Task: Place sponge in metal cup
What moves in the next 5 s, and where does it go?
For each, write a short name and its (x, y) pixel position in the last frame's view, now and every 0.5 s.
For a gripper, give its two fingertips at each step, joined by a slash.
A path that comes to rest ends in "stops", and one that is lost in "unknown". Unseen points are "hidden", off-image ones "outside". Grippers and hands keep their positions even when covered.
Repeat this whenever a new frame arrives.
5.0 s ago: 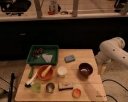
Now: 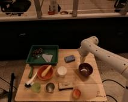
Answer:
robot's right gripper: (81, 63)/(77, 52) (80, 63)/(76, 52) (80, 63)/(76, 52) (80, 63)/(75, 53) (80, 64)/(75, 53) (79, 64)/(74, 54) (78, 64)/(73, 54) (76, 63)/(70, 54) (74, 63)/(69, 54) (72, 63)/(69, 58) (71, 60)/(71, 60)

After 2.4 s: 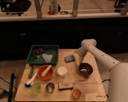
blue sponge: (70, 59) (70, 59) (70, 59) (70, 59) (70, 59) (70, 59) (69, 60) (68, 61) (67, 62) (66, 63) (64, 64)
robot's right gripper: (79, 64)/(74, 54) (79, 64)/(73, 54) (76, 63)/(71, 54) (74, 63)/(69, 54) (72, 64)/(69, 58) (71, 61)/(71, 60) (71, 59)/(71, 59) (71, 56)/(70, 56) (71, 57)/(70, 56) (70, 57)/(69, 56) (69, 58)/(69, 57)

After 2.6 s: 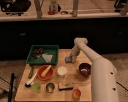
blue sponge: (70, 60) (69, 60) (68, 61) (67, 62) (65, 63) (64, 64) (63, 65) (62, 66) (61, 67) (60, 68) (58, 69)
robot's right gripper: (71, 60)/(71, 60) (71, 58)/(71, 58) (71, 56)/(70, 56) (71, 57)/(70, 56) (70, 57)/(69, 56) (69, 58)/(69, 57) (68, 59)/(68, 59) (68, 61)/(67, 60) (66, 63)/(65, 62) (64, 65)/(63, 65) (60, 68)/(59, 67)

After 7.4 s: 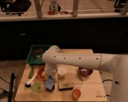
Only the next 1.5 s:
blue sponge: (50, 83) (49, 84) (49, 85) (48, 86)
robot's right gripper: (50, 81)/(49, 81) (49, 82)/(49, 82) (49, 83)/(48, 83) (47, 85)/(46, 85)

